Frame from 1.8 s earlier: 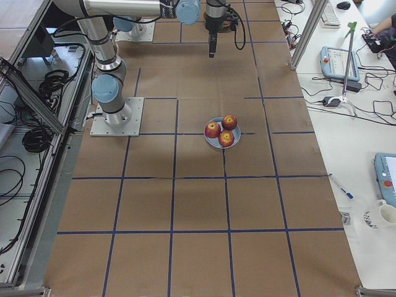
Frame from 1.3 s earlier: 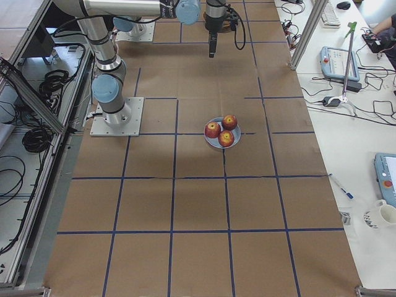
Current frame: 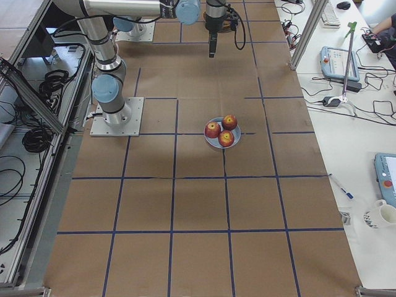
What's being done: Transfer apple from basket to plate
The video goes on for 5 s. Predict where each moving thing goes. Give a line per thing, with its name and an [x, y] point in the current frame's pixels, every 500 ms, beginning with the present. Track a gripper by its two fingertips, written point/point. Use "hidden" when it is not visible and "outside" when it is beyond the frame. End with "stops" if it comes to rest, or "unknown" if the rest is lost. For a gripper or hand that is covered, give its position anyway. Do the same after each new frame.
red-yellow apple: hidden hidden hidden hidden hidden hidden hidden hidden hidden [224, 32] [222, 43]
robot's left gripper: outside outside outside outside/[208, 4] [217, 4]/[212, 10] [217, 10]/[213, 16] [219, 15]/[214, 21] [220, 19]/[217, 23] [225, 15]/[223, 19] [225, 27]/[224, 32] [220, 48]/[220, 54]

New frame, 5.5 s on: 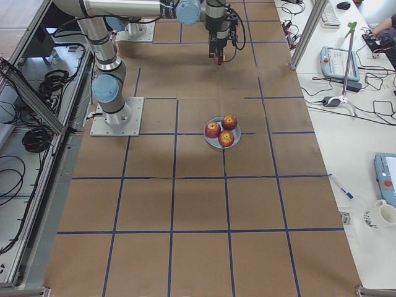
robot's left gripper: [218, 59]/[219, 65] [218, 62]/[218, 68] [218, 59]/[219, 68] [220, 44]/[220, 54] [217, 10]/[216, 19] outside outside stops
robot's right gripper: [211, 45]/[211, 57] [211, 45]/[211, 57] [211, 45]/[211, 57] [212, 44]/[211, 57] [213, 44]/[212, 57] [217, 36]/[216, 48] [222, 28]/[222, 39] [222, 42]/[222, 52] [222, 54]/[222, 64] [218, 61]/[218, 70] [222, 61]/[222, 67]

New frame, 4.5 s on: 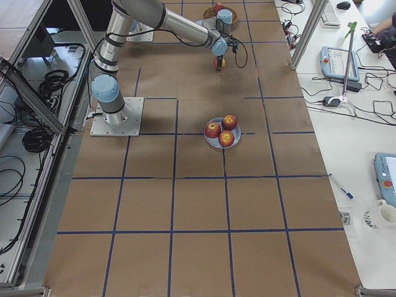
red-yellow apple: [219, 63] [222, 62] [228, 55] [229, 75] [229, 102] [228, 117] [227, 119] [226, 121] stops
robot's right gripper: [218, 61]/[218, 70] [222, 61]/[222, 67] [227, 53]/[227, 59] [232, 76]/[233, 83] [229, 106]/[231, 115] [224, 119]/[226, 127] [223, 121]/[224, 130] [224, 122]/[226, 130] [224, 119]/[226, 131] [225, 109]/[229, 123] [223, 80]/[227, 95]

